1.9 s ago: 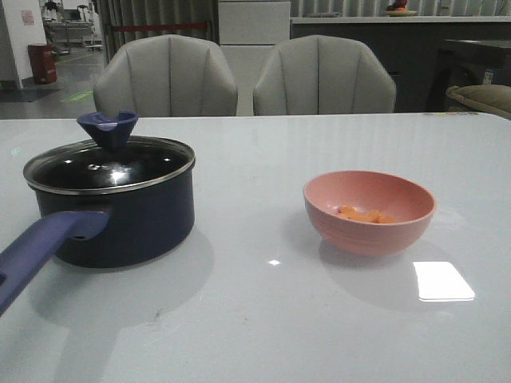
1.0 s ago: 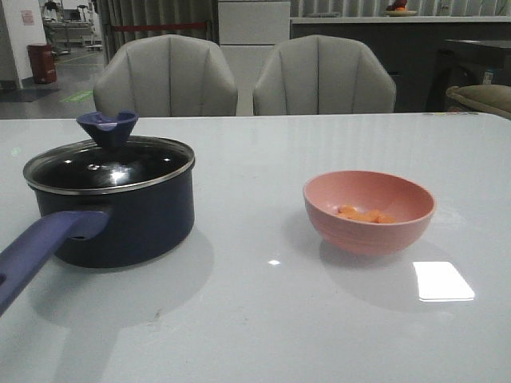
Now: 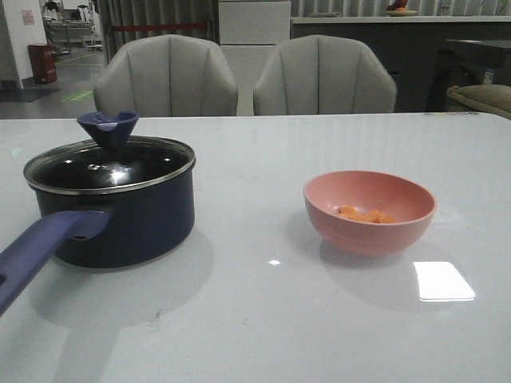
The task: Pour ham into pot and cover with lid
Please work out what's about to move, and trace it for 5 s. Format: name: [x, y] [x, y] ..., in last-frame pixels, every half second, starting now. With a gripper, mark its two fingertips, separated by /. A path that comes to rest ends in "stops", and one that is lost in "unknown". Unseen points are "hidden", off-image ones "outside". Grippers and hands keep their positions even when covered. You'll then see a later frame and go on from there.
glass lid with blue knob: [109, 160] [109, 160] [109, 160] [109, 160] [109, 160] [110, 160] [111, 160] [98, 102] [19, 60] hidden [1, 219]
robot's left gripper: outside outside outside/[10, 75] [97, 123]/[162, 116] [135, 156]/[196, 151] [143, 180]/[203, 176] [158, 189]/[201, 185] [151, 152]/[193, 150] [4, 78]/[52, 77] outside outside

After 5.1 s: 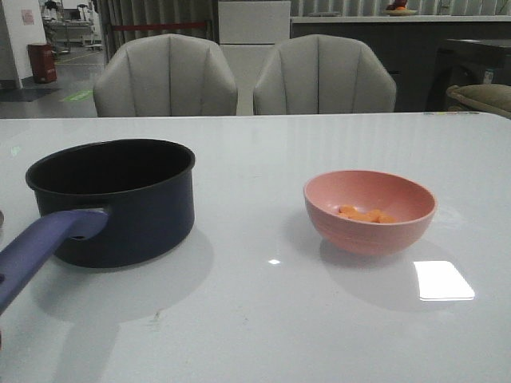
pink bowl: [370, 212] [370, 212] [370, 212] [370, 212] [370, 212] [370, 212] [370, 212] [370, 212] [370, 212] [370, 212] [362, 205]
robot's left gripper: outside outside outside/[9, 225] outside/[1, 82] outside stops
robot's right gripper: outside outside outside outside outside outside outside outside [509, 74]/outside [415, 154]/[461, 158] [405, 174]/[421, 176]

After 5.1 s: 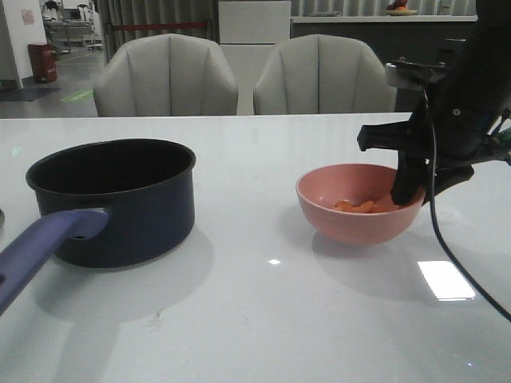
pink bowl: [361, 203] [254, 72] [129, 34] [96, 56] [108, 88] [99, 90] [96, 83] [147, 72] [242, 89] [338, 107] [369, 157]
orange ham slices: [360, 208] [253, 82] [133, 68] [106, 96] [127, 134] hidden hidden hidden hidden hidden hidden
robot's right gripper: [403, 170]/[419, 172] [302, 35]/[317, 37] outside outside [146, 6]/outside [134, 11]/outside outside outside outside [368, 45]/[382, 43] [407, 139]/[421, 139]

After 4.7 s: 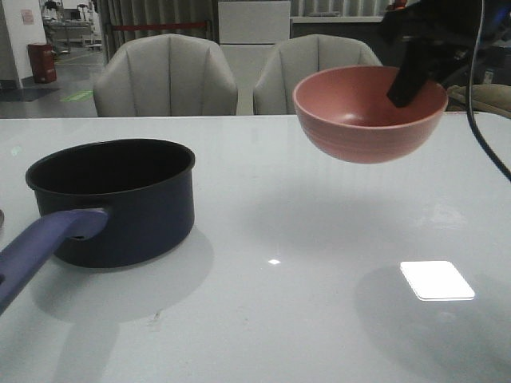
pink bowl: [370, 113] [368, 180] [369, 208] stops
robot's right gripper: [397, 57]/[411, 56] [404, 158]/[419, 158] [403, 134]/[435, 133] outside outside stops

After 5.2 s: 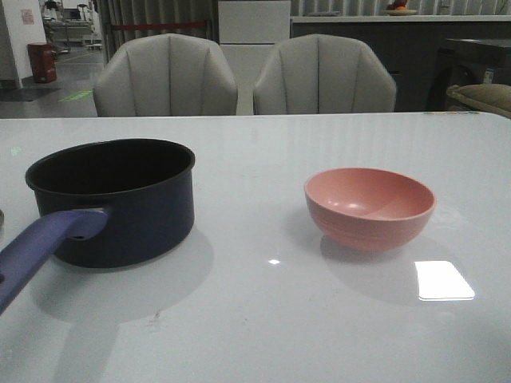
glass lid with blue knob: [1, 219] [0, 206] [2, 150] [69, 127] [111, 116] [106, 148] [104, 157] stops
robot's left gripper: outside outside outside/[16, 201] [110, 142]/[148, 140] [156, 144]/[194, 144] [150, 174]/[187, 176] [149, 187]/[187, 190] [155, 184]/[193, 187] [153, 186]/[192, 189] [150, 152]/[198, 155] [69, 12]/[128, 8]

